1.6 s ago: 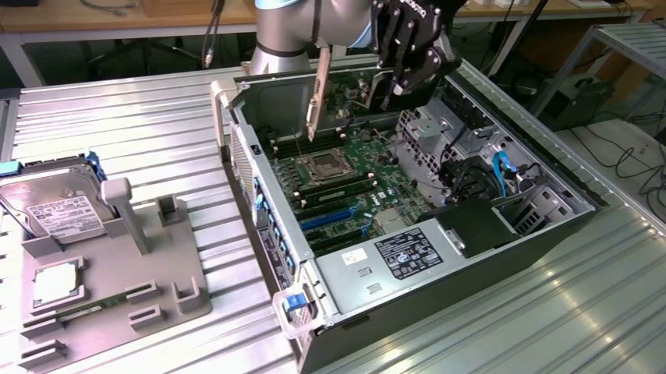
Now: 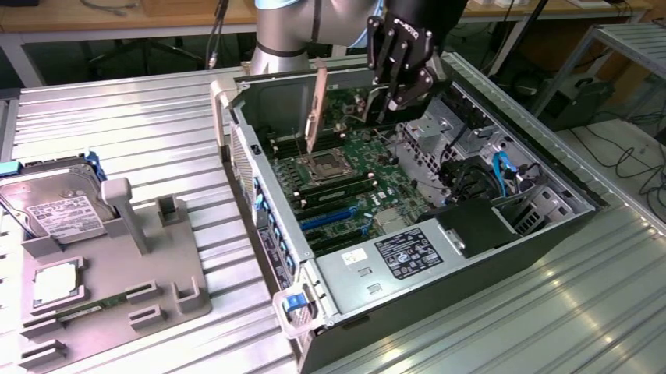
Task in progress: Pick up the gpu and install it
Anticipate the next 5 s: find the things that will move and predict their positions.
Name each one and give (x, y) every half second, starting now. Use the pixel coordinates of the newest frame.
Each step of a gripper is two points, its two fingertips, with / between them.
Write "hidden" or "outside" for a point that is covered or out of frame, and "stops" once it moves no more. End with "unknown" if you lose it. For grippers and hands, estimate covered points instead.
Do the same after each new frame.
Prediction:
green graphics card with metal bracket: (366, 105) (366, 107) (365, 110) (365, 113) (365, 116) (365, 117) (365, 120) (364, 122) (363, 124) (362, 127) (360, 130)
gripper: (378, 110)/(385, 120) (377, 112)/(384, 121) (377, 114)/(384, 123) (376, 117)/(383, 126) (377, 119)/(384, 128) (377, 120)/(384, 129) (376, 122)/(383, 131) (376, 124)/(383, 133) (375, 126)/(382, 135) (374, 129)/(381, 138) (373, 131)/(380, 140)

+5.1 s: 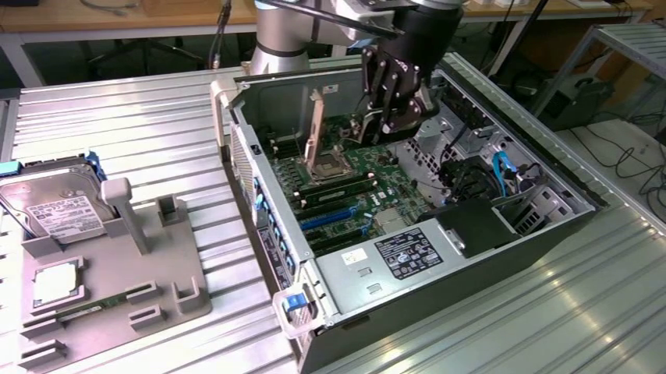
green graphics card with metal bracket: (360, 131) (359, 133) (358, 135) (358, 137) (357, 139) (357, 141) (356, 143) (356, 144) stops
gripper: (373, 131)/(380, 141) (373, 134)/(379, 143) (372, 135)/(378, 144) (371, 137)/(378, 147) (371, 139)/(377, 148) (370, 142)/(376, 151) (369, 143)/(376, 152) stops

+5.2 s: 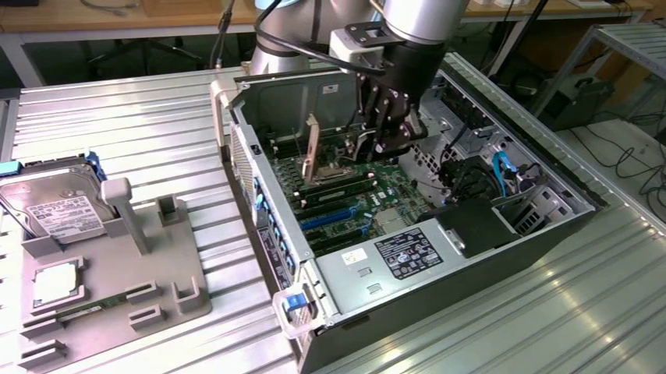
green graphics card with metal bracket: (354, 150) (352, 153) (351, 156) (351, 159) (349, 161) (346, 163) (346, 164) stops
gripper: (367, 150)/(373, 159) (366, 154)/(372, 163) (364, 158)/(370, 167) (364, 161)/(370, 170) (361, 162)/(367, 171) (358, 164)/(363, 173) stops

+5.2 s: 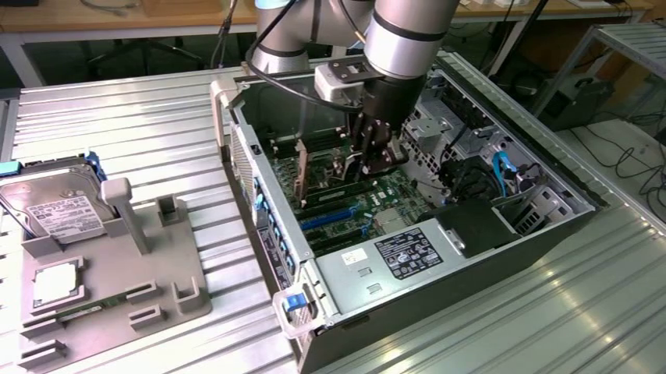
green graphics card with metal bracket: (344, 169) (341, 172) (339, 175) (336, 179) (334, 183) (332, 186) (330, 190) (328, 194) (327, 198) stops
gripper: (356, 169)/(362, 178) (352, 171)/(357, 180) (351, 174)/(356, 183) (349, 178)/(355, 187) (349, 181)/(354, 190) (345, 185)/(350, 194) (341, 191)/(346, 200) (342, 197)/(347, 206) stops

